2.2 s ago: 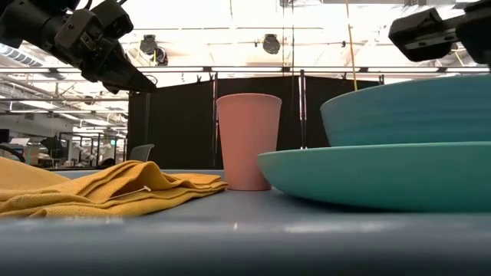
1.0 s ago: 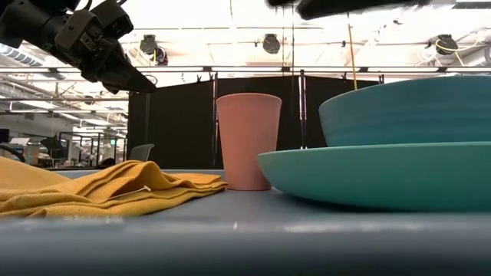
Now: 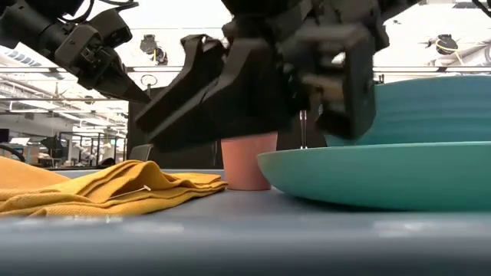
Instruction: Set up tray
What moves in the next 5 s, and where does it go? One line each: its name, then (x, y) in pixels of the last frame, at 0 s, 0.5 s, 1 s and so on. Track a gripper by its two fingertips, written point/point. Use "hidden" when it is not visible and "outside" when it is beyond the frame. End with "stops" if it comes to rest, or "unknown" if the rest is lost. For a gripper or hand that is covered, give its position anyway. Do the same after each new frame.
blue bowl: (413, 124) (422, 118) (431, 112) (440, 106) (440, 106) (441, 106) (441, 105) (432, 99) (425, 86) (422, 94) (422, 94)
robot's left gripper: (153, 100)/(153, 99) (153, 100)/(153, 99) (135, 106)/(132, 104) (140, 97)/(137, 95) (115, 31)/(113, 29) (111, 37)/(108, 36) (110, 42)/(107, 40) (110, 42)/(107, 41) (111, 44)/(108, 43) (113, 48)/(110, 47) (112, 49)/(109, 47)
robot's right gripper: (158, 134)/(147, 121) (136, 163)/(129, 145) outside outside (373, 33)/(370, 35) (427, 66)/(402, 88) (428, 122)/(408, 130) (400, 114)/(399, 115) (390, 128)/(388, 129) (389, 91)/(375, 101) (416, 111)/(406, 113)

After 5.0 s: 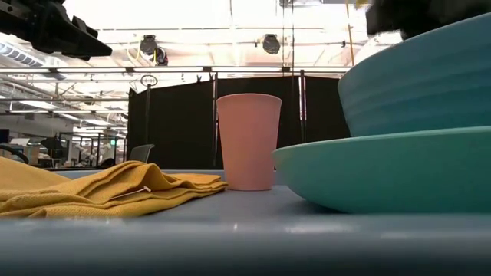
blue bowl: (422, 94) (423, 97) (426, 101) (429, 106) (428, 111) (424, 116) (419, 119) stops
teal plate: (391, 171) (394, 172) (398, 174) (403, 175) (403, 177) (402, 178) (398, 177) stops
pink cup: (249, 140) (249, 140) (254, 140) (259, 140) stops
robot's left gripper: (112, 49)/(109, 47) (112, 49)/(109, 47) (112, 49)/(110, 47) (114, 46)/(111, 45) (114, 44)/(112, 43) (114, 44)/(112, 43) (114, 44)/(112, 43) (114, 44)/(111, 43) (106, 76)/(103, 73) (55, 72)/(46, 67) outside
robot's right gripper: (416, 111)/(406, 113) (448, 165)/(435, 167) (446, 171)/(437, 172) (438, 174)/(438, 174) (421, 164)/(421, 164) (409, 163)/(408, 164) (403, 163)/(400, 163) (405, 108)/(400, 115) (371, 66)/(371, 66) (368, 57)/(368, 57) (366, 43)/(366, 43)

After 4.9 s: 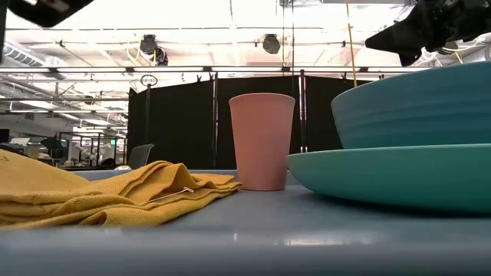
yellow cloth napkin: (104, 195) (104, 195) (102, 195) (103, 195) (108, 195) (114, 188) (133, 197) (138, 199) stops
robot's left gripper: outside (69, 109)/outside (9, 149)/outside outside outside (46, 146)/(13, 146) (20, 88)/outside (169, 70)/(168, 69) (144, 122)/(145, 121) (117, 148)/(119, 148) (128, 156)/(128, 156)
robot's right gripper: (367, 43)/(367, 43) (365, 47)/(365, 47) (365, 47)/(365, 47) (365, 47)/(365, 47) (365, 48)/(365, 48) (368, 52)/(368, 52) (368, 51)/(368, 51) (368, 51)/(368, 51) (359, 53)/(359, 53) (386, 28)/(386, 28) (403, 25)/(403, 25)

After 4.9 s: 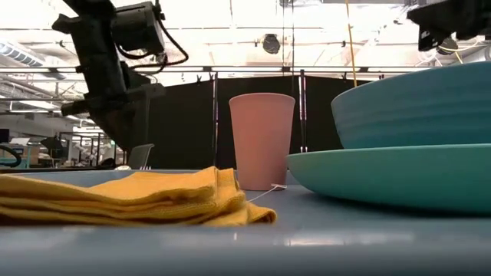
orange-handled spoon: (115, 171) (115, 171) (118, 171) (122, 172) (126, 164) (136, 120) (164, 94) (171, 81) (175, 143) (178, 188) (176, 197)
robot's left gripper: (129, 151)/(130, 151) (101, 168)/(122, 169) (103, 189)/(125, 191) (111, 186)/(117, 187) (114, 184)/(116, 184) (145, 132)/(146, 132) (203, 95)/(204, 94) (248, 117)/(252, 114) (218, 152)/(220, 151) (211, 172)/(215, 170) (178, 170)/(219, 153)
robot's right gripper: (409, 17)/(409, 17) (402, 26)/(402, 26) (402, 22)/(402, 22) (402, 22)/(402, 22) (402, 24)/(402, 24) (403, 27)/(403, 27) (402, 19)/(402, 19) (409, 18)/(409, 18) stops

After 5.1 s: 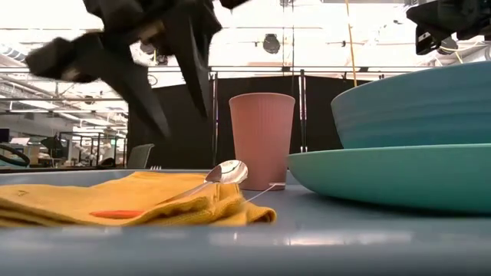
orange-handled spoon: (175, 197) (175, 197) (175, 197) (175, 197) (175, 197) (184, 174) (193, 191) stops
robot's left gripper: (173, 140)/(211, 122) (224, 96)/(229, 91) (262, 115)/(263, 115) (280, 142)/(280, 142) (270, 158)/(270, 158) (248, 173)/(248, 173) (250, 137)/(250, 137) (160, 92)/(160, 92) (152, 144)/(161, 144) (137, 172)/(156, 173) (132, 188)/(145, 190)

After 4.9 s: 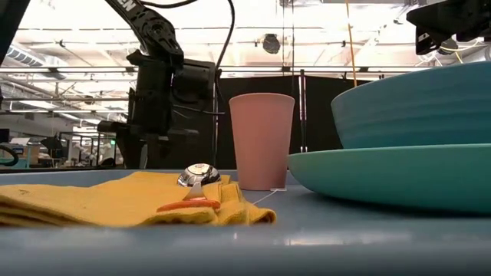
orange-handled fork: hidden (157, 172) (147, 137) (136, 129) (131, 124) (102, 171) (117, 191) (120, 192) stops
robot's left gripper: (131, 187)/(148, 191) (140, 190)/(142, 190) (155, 139)/(155, 139) (192, 86)/(194, 84) (180, 121)/(182, 120) (137, 166)/(140, 165) (135, 193)/(139, 193) (130, 193)/(150, 190) (127, 194)/(147, 190) (132, 192)/(152, 189) (129, 89)/(141, 90)

